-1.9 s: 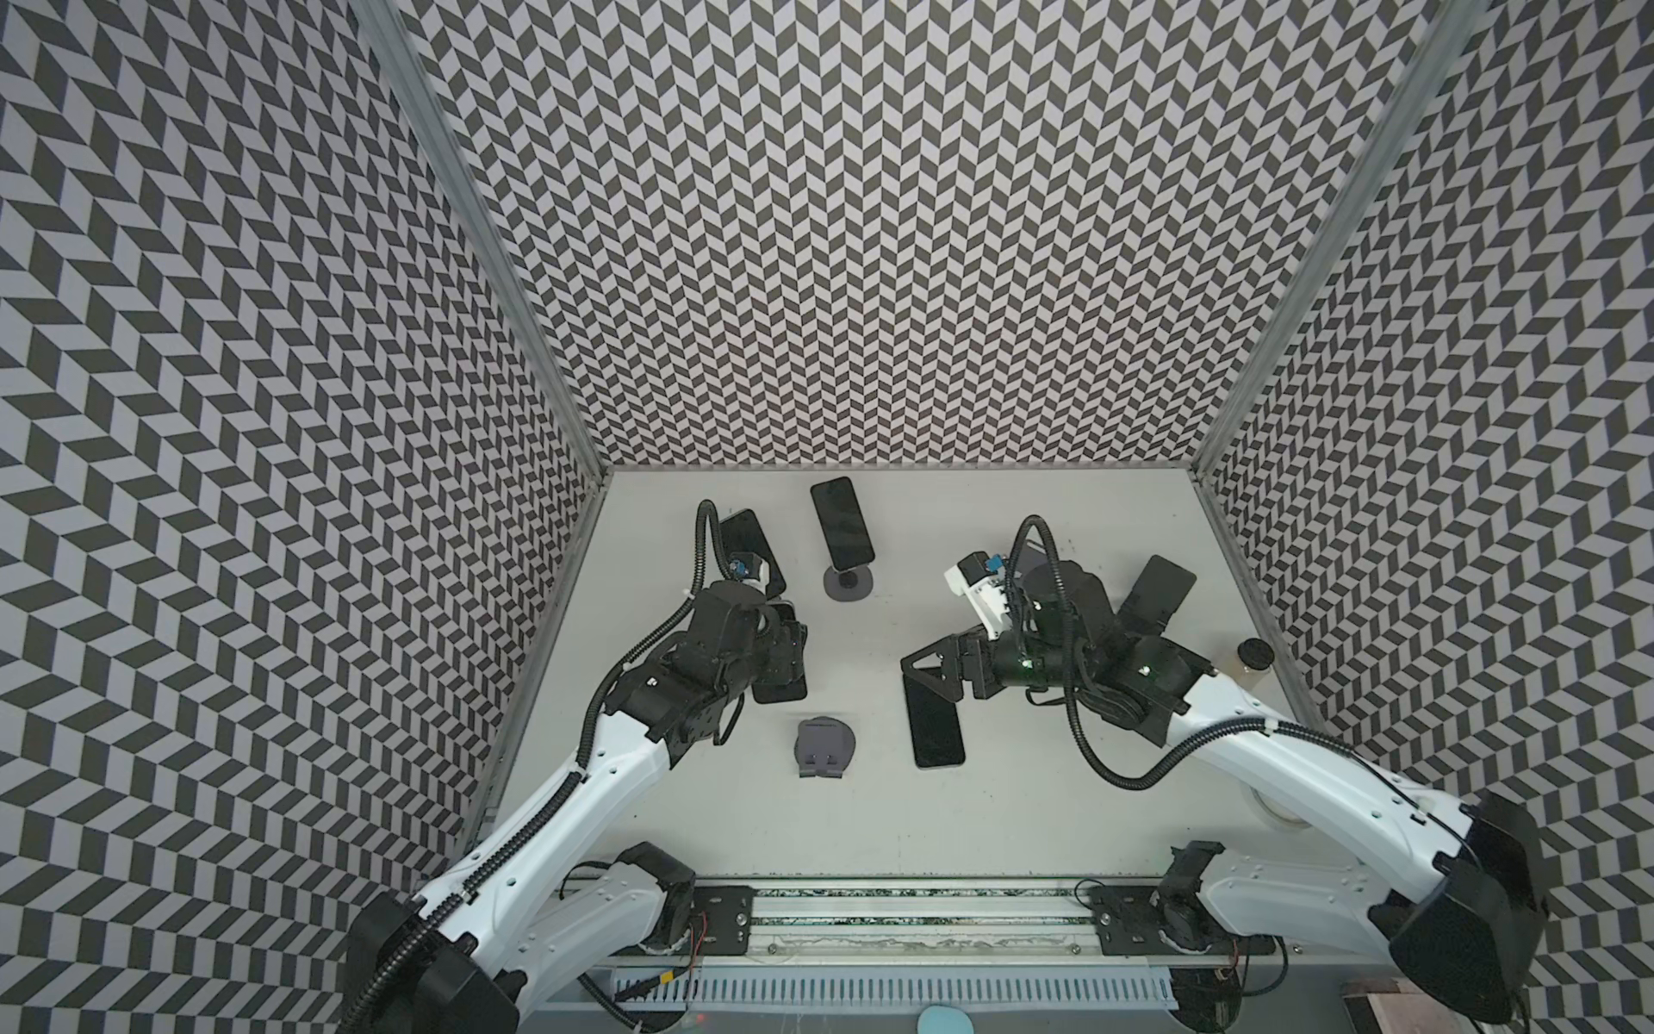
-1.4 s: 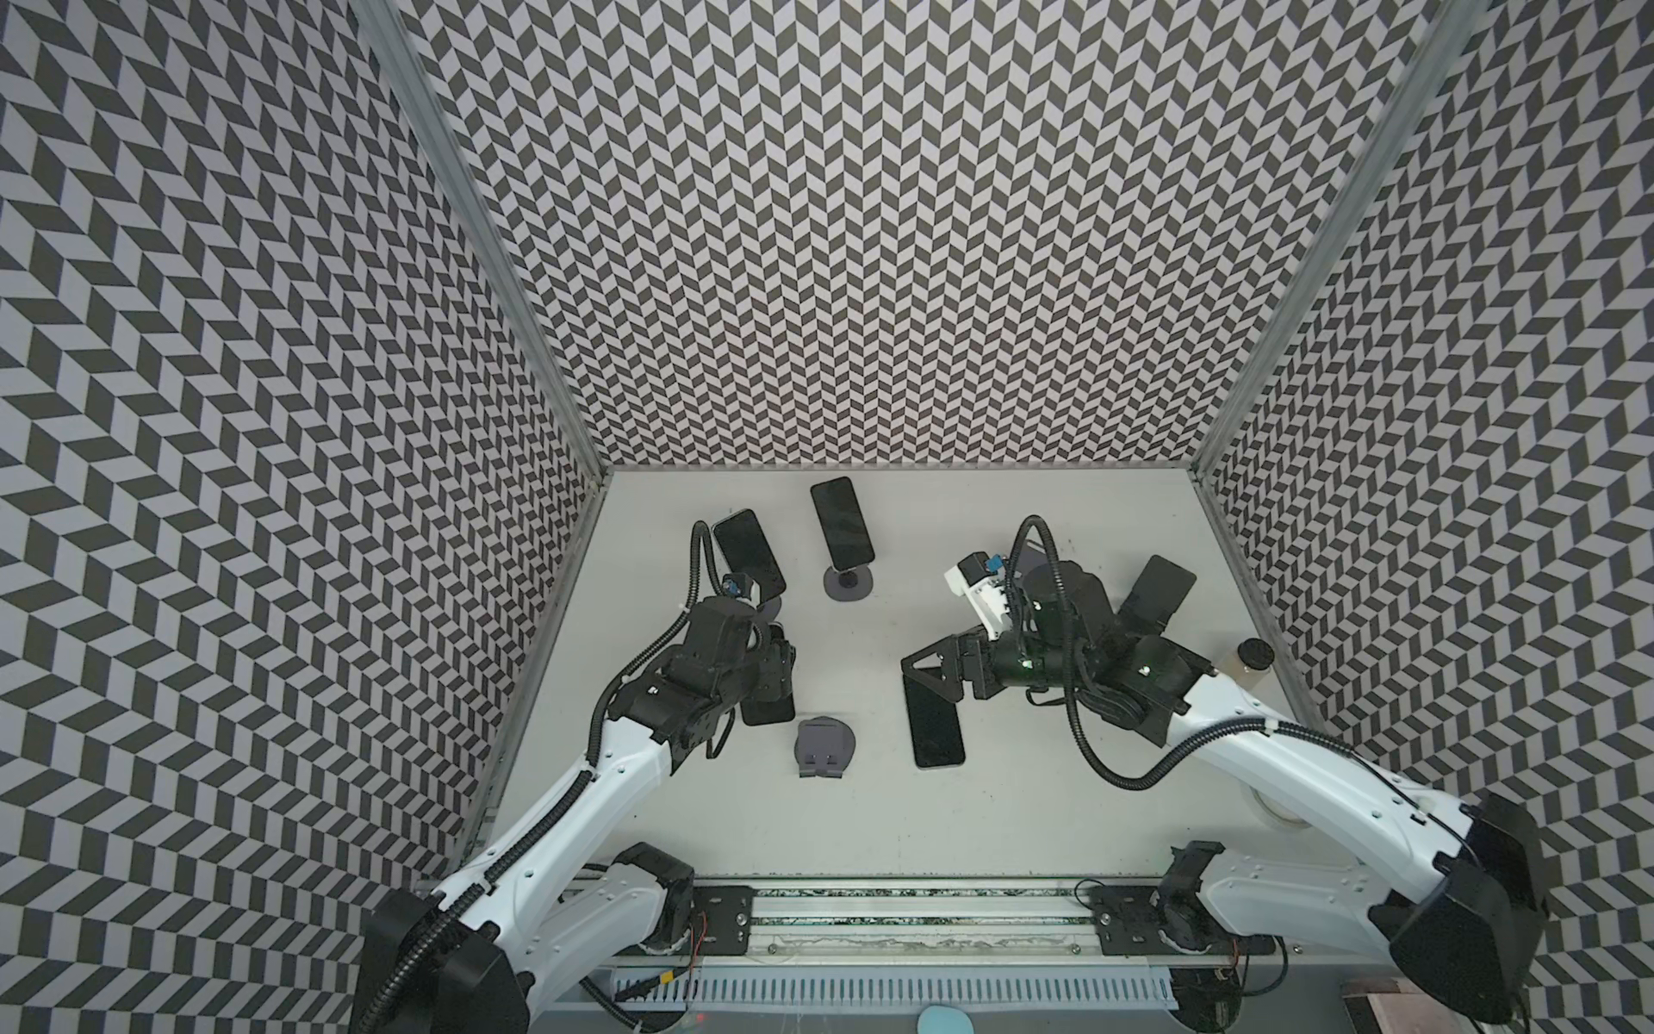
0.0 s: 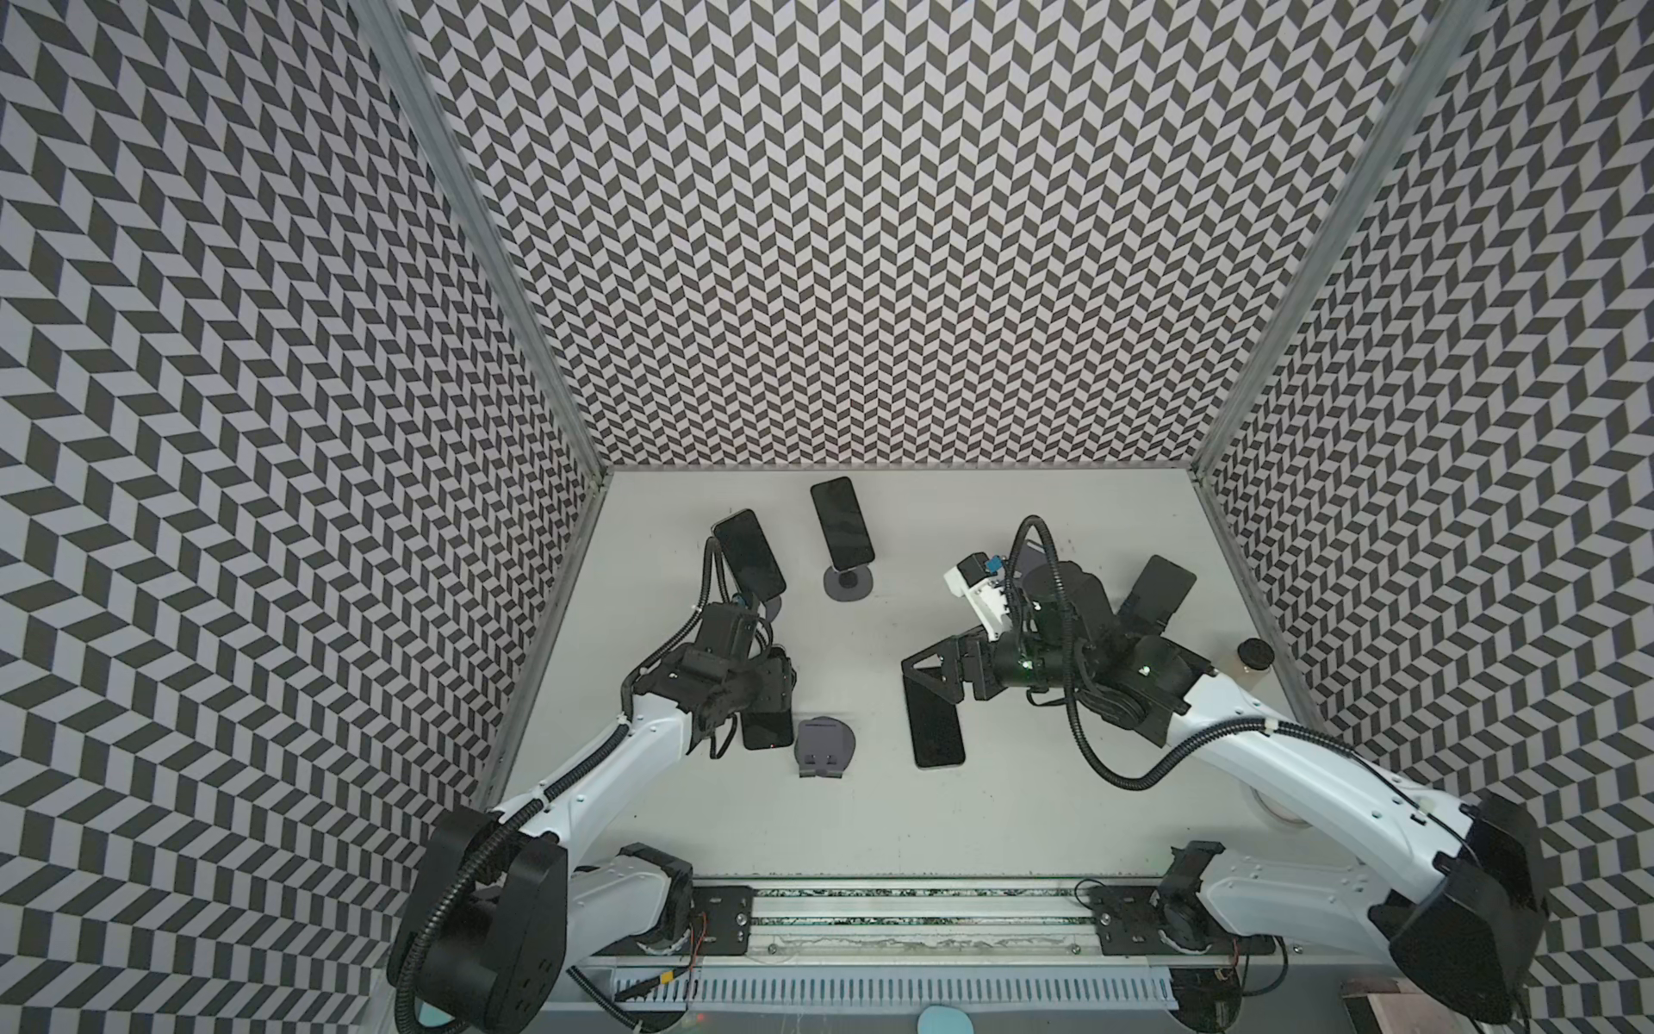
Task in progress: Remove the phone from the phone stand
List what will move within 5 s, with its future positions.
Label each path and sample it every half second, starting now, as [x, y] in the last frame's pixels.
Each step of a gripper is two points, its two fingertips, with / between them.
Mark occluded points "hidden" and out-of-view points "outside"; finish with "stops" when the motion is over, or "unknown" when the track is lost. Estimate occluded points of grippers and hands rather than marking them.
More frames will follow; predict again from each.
left gripper: [739, 682]/[793, 682] [739, 689]/[793, 689] [738, 693]/[792, 694] [732, 695]/[789, 698] [726, 694]/[793, 697] [726, 688]/[793, 690] [726, 676]/[789, 678] [730, 645]/[786, 647] [735, 620]/[782, 626] [738, 605]/[774, 617] [748, 604]/[779, 613]
right gripper: [902, 667]/[912, 657] [902, 667]/[912, 657] [902, 667]/[912, 657] [902, 667]/[912, 657] [902, 667]/[912, 657] [901, 665]/[911, 655] [895, 655]/[905, 644] [877, 626]/[888, 616] [853, 596]/[867, 585] [827, 567]/[844, 552] [819, 549]/[839, 534]

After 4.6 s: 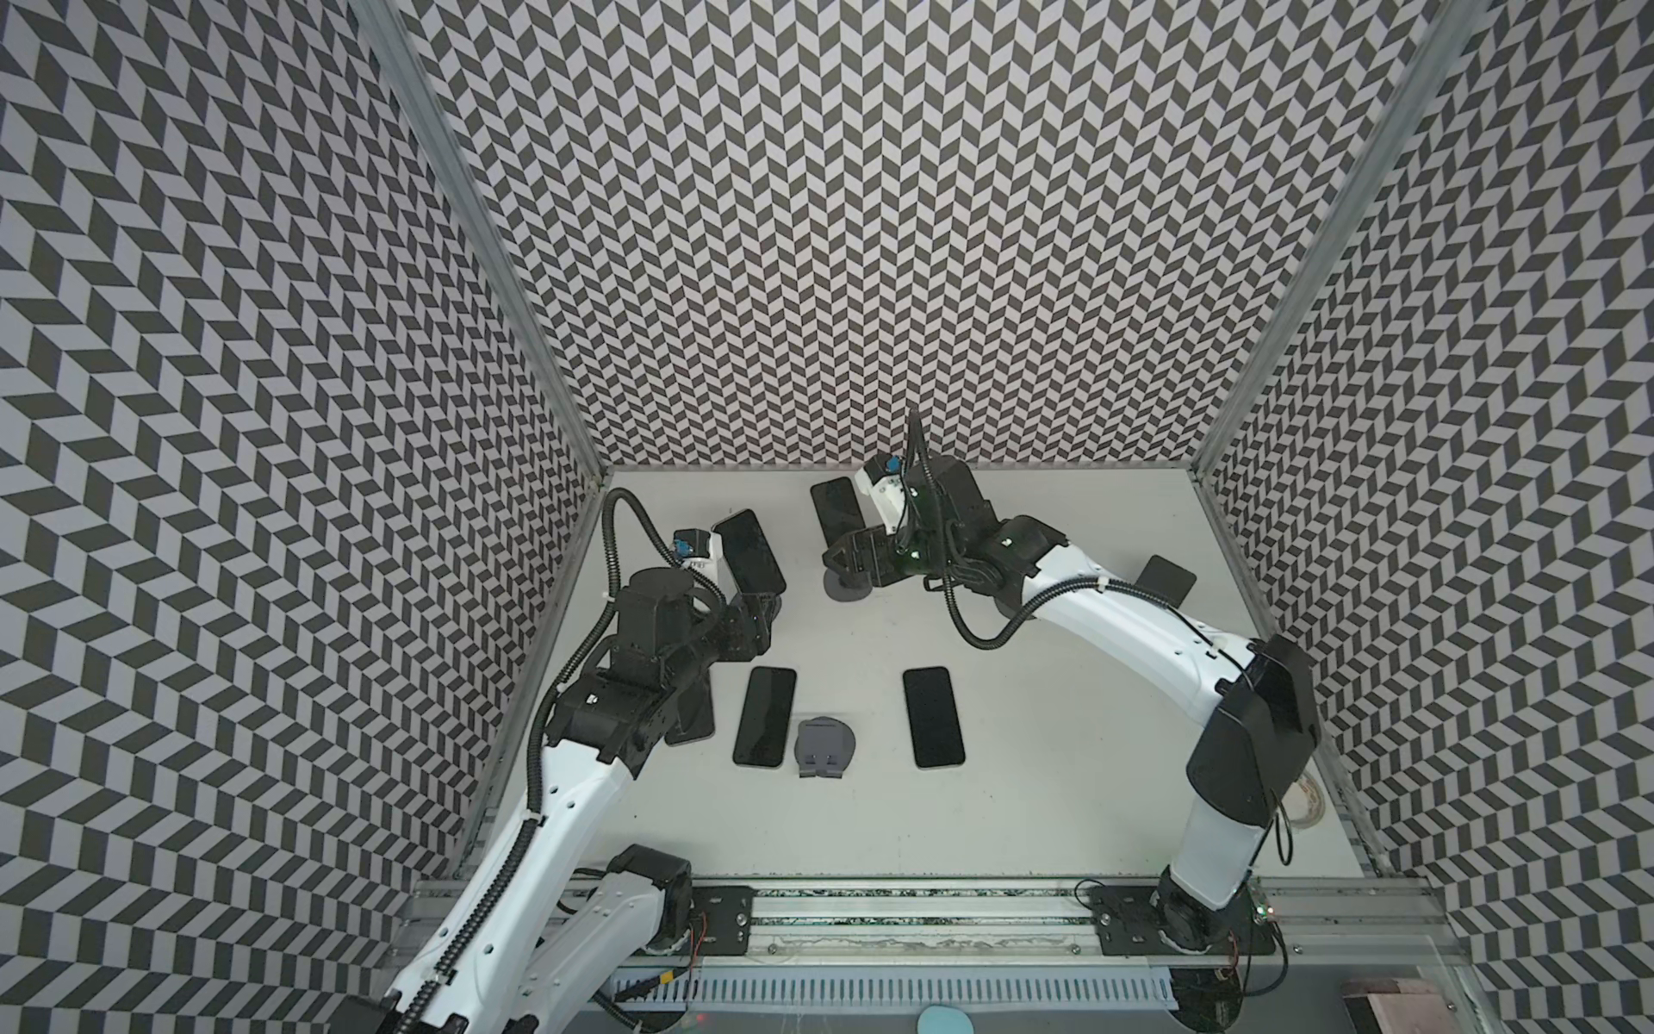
left gripper: [739, 602]/[773, 615] [750, 604]/[781, 612] [761, 609]/[789, 614] [770, 620]/[799, 623] [774, 623]/[801, 626] [783, 628]/[807, 629] [791, 632]/[813, 632] stops
right gripper: [822, 561]/[840, 545] [819, 546]/[838, 531] [817, 534]/[839, 519] [819, 525]/[845, 512] [813, 526]/[842, 512] [810, 527]/[845, 512] [811, 527]/[851, 512] [811, 527]/[856, 513] stops

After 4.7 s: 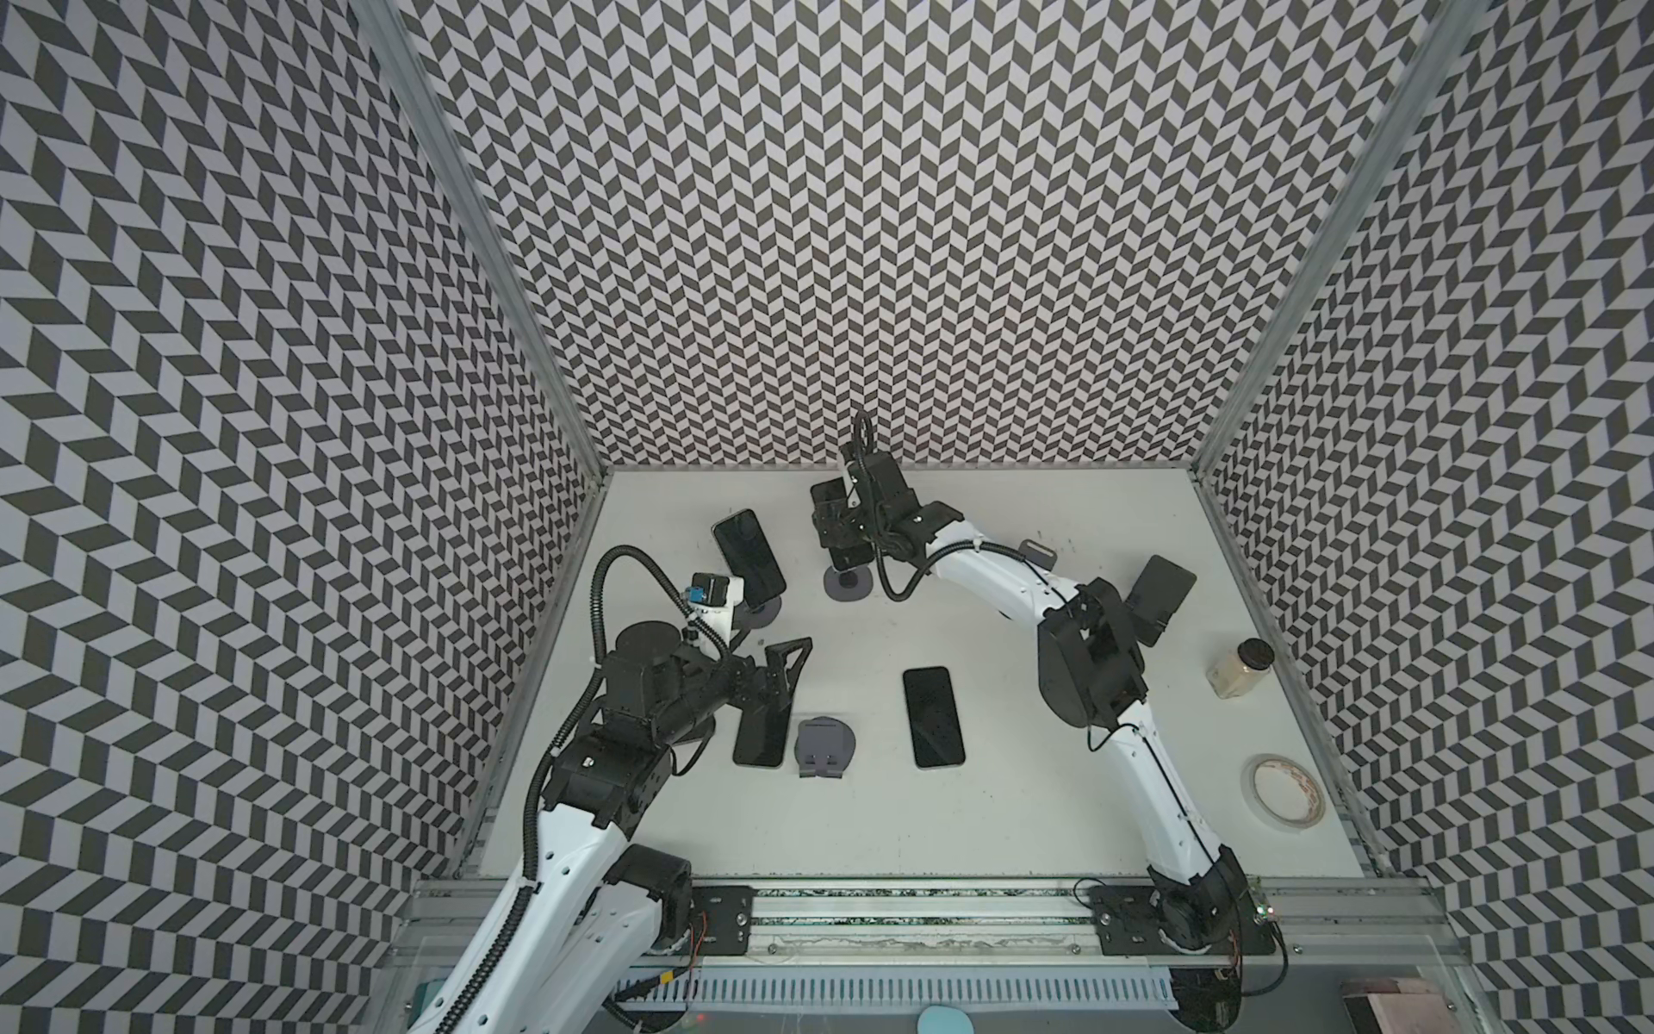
black smartphone: [843, 522] [843, 522] [843, 522] [844, 522] [844, 518] [845, 498] [861, 507] [893, 527] [935, 533] [984, 531] [1035, 542]
left gripper: [793, 638]/[811, 641] [792, 640]/[810, 641] [791, 641]/[809, 641] [790, 641]/[808, 641] [787, 640]/[805, 640] [786, 638]/[804, 636] [786, 633]/[806, 632] [801, 625]/[820, 625] [843, 624]/[858, 625] [893, 622]/[906, 627] [951, 624]/[964, 629]
right gripper: [811, 530]/[866, 517] [815, 530]/[868, 517] [817, 530]/[868, 517] [818, 530]/[870, 517] [819, 525]/[871, 512] [819, 506]/[871, 495] [834, 513]/[887, 503] [865, 533]/[919, 522] [905, 538]/[962, 529] [953, 537]/[1012, 530] [1004, 545]/[1063, 542]

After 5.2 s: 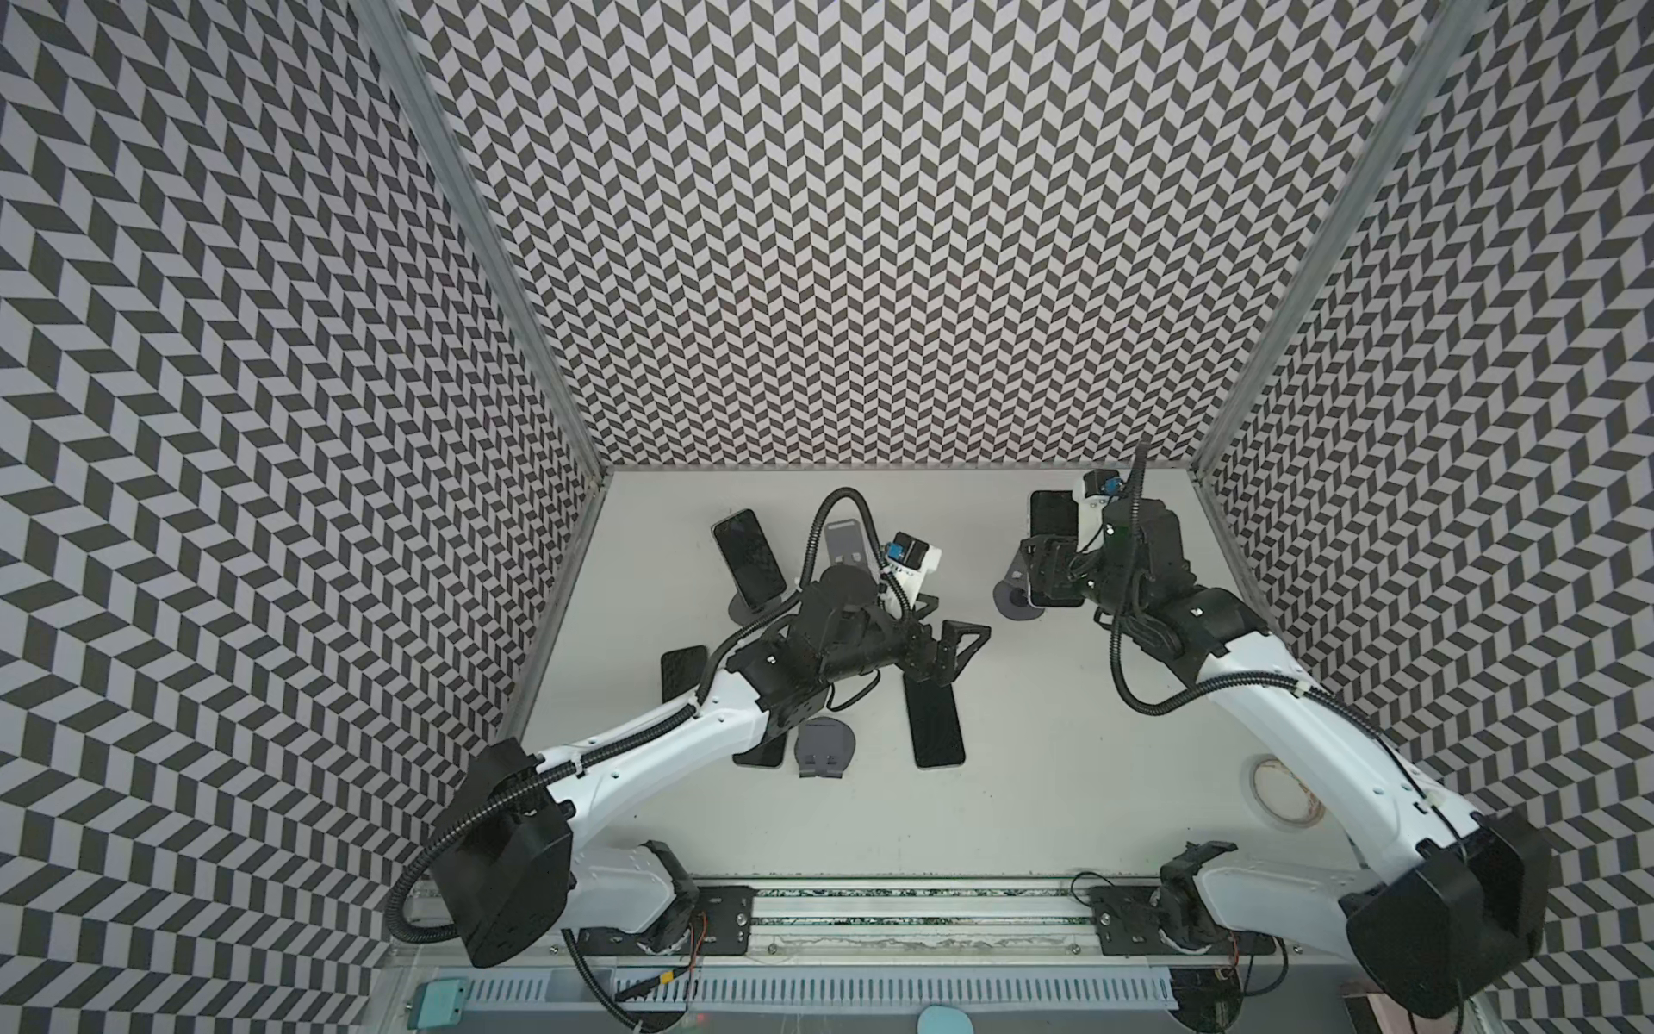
black smartphone: [1054, 548] [1092, 566] [1121, 588] [1139, 605] [1137, 624] [1134, 644] [1116, 648] [1097, 652] [1074, 660] [1046, 675] [1022, 689]
left gripper: [977, 626]/[990, 631] [1011, 621]/[1023, 629] [1047, 627]/[1057, 635] [1071, 632]/[1081, 642] [1073, 640]/[1083, 651] [1075, 649]/[1085, 659] [1060, 654]/[1070, 664] [1045, 659]/[1056, 669] [1023, 660]/[1034, 670] [990, 657]/[1002, 666] [963, 654]/[976, 662]
right gripper: [1023, 551]/[1083, 548] [1059, 565]/[1121, 566] [1089, 585]/[1151, 589] [1105, 602]/[1168, 607] [1103, 620]/[1167, 625] [1101, 638]/[1166, 644] [1083, 643]/[1147, 648] [1065, 648]/[1128, 652] [1043, 658]/[1105, 659] [1015, 674]/[1075, 672] [991, 689]/[1051, 684]

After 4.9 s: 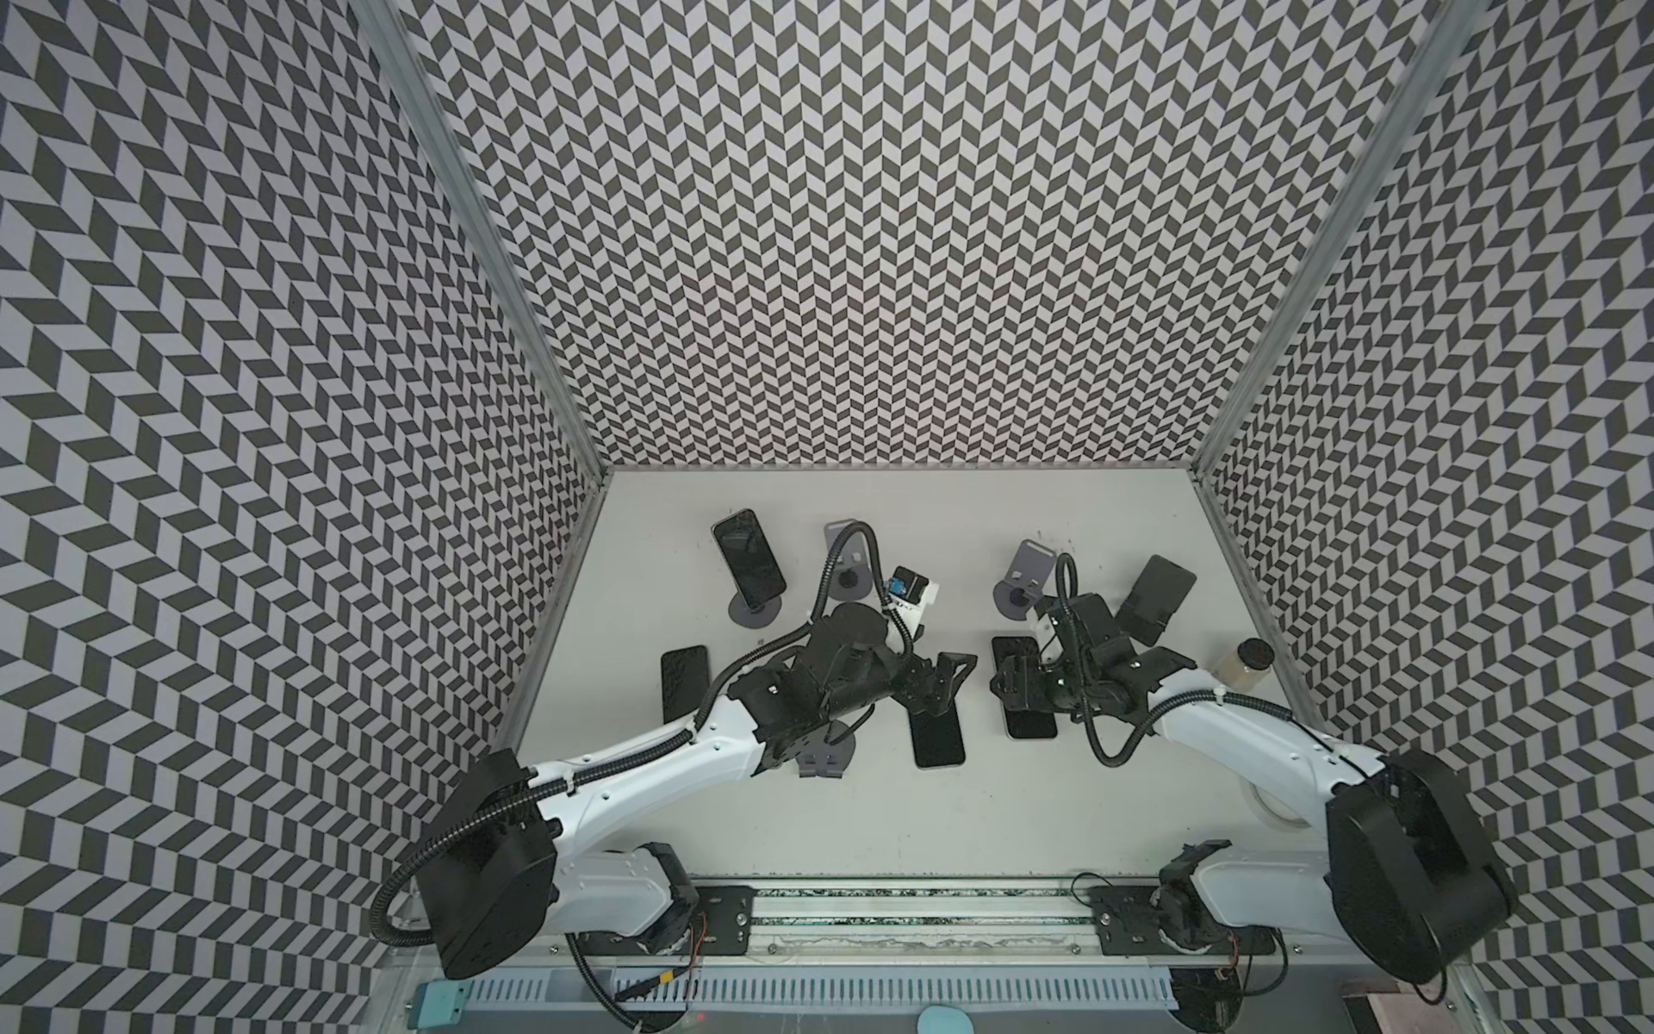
black smartphone: [1023, 688] [1017, 694] [1011, 701] [1005, 701] stops
left gripper: [964, 654]/[977, 662] [957, 655]/[971, 663] [951, 656]/[966, 664] [945, 657]/[963, 662] [940, 656]/[958, 661] [934, 654]/[955, 659] [928, 652]/[950, 657] [928, 637]/[951, 642] [926, 617]/[947, 622] [930, 596]/[951, 602] [922, 590]/[945, 595]
right gripper: [992, 688]/[1052, 682] [986, 694]/[1045, 689] [979, 701]/[1039, 695] [974, 701]/[1034, 698] [974, 704]/[1033, 698] [975, 706]/[1031, 700] [976, 706]/[1031, 699] [979, 699]/[1028, 689] [981, 683]/[1018, 669] [989, 666]/[1014, 650] [1002, 656]/[1022, 641]

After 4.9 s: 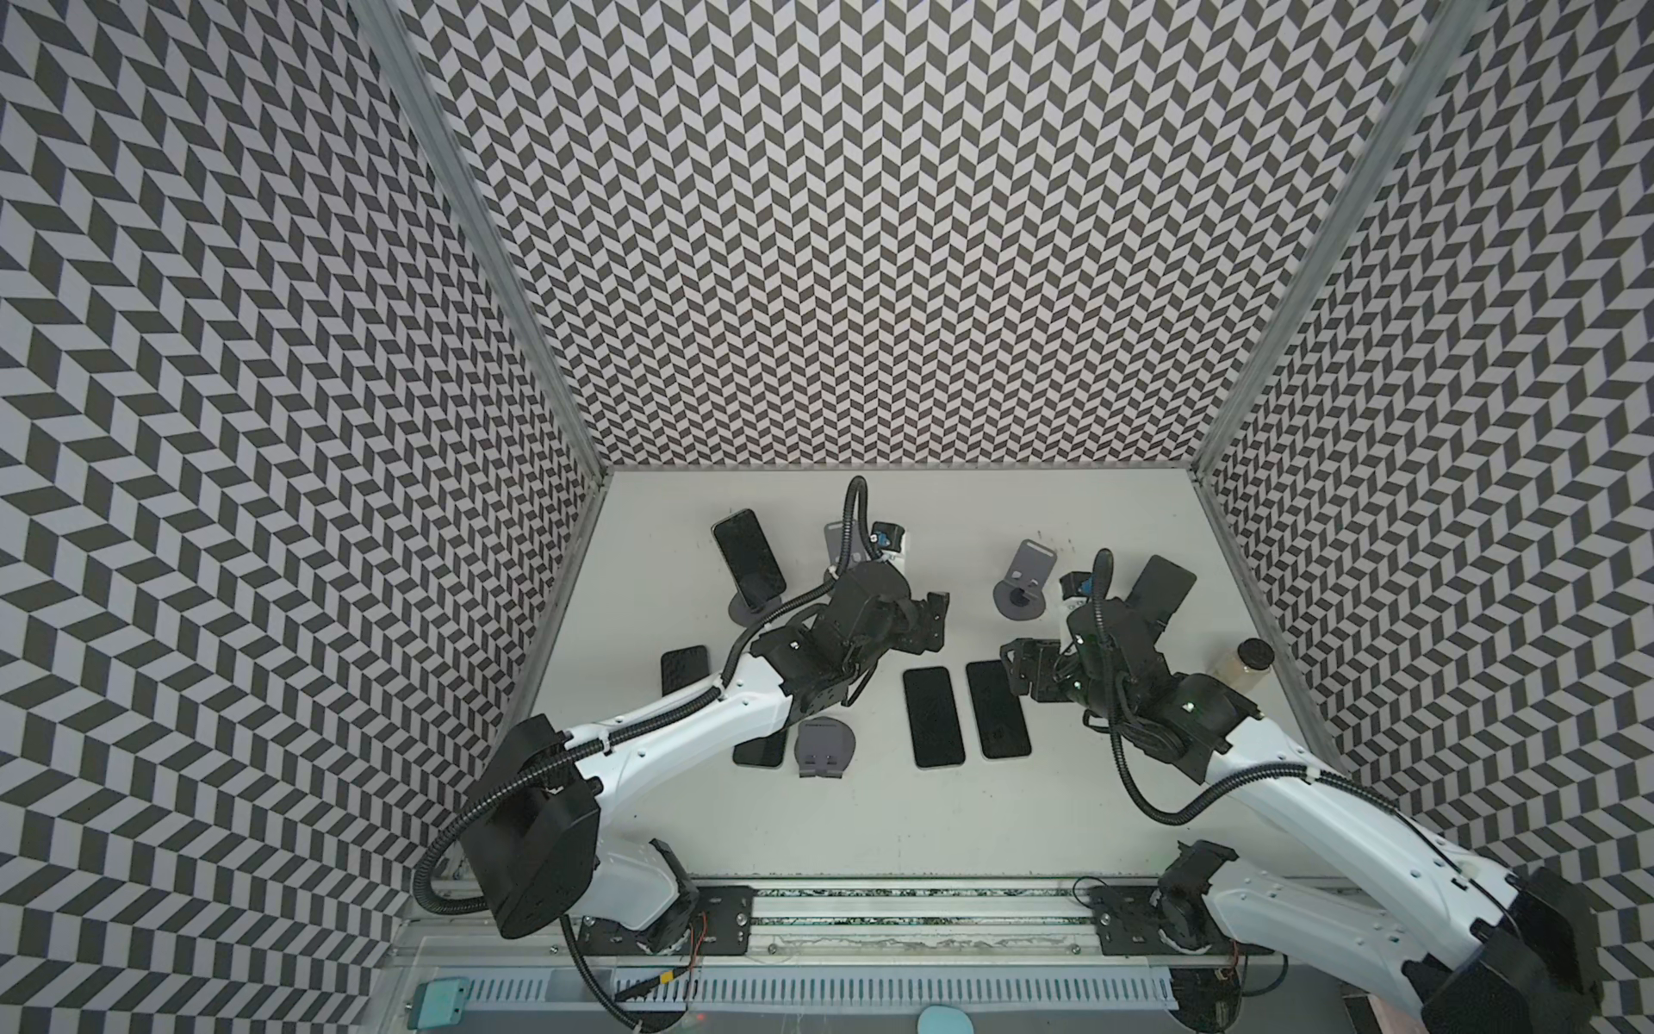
left gripper: [925, 592]/[948, 597] [894, 576]/[917, 581] [811, 534]/[842, 534] [762, 520]/[801, 517] [738, 518]/[788, 512] [721, 525]/[781, 514] [721, 529]/[792, 514] [719, 539]/[796, 521] [718, 547]/[796, 529] [718, 555]/[794, 537] [721, 558]/[789, 542]
right gripper: [1000, 659]/[1021, 644] [1009, 631]/[1027, 619] [988, 563]/[1006, 555] [967, 548]/[982, 543] [925, 537]/[940, 531] [884, 562]/[899, 554] [879, 570]/[895, 562] [876, 576]/[892, 568] stops

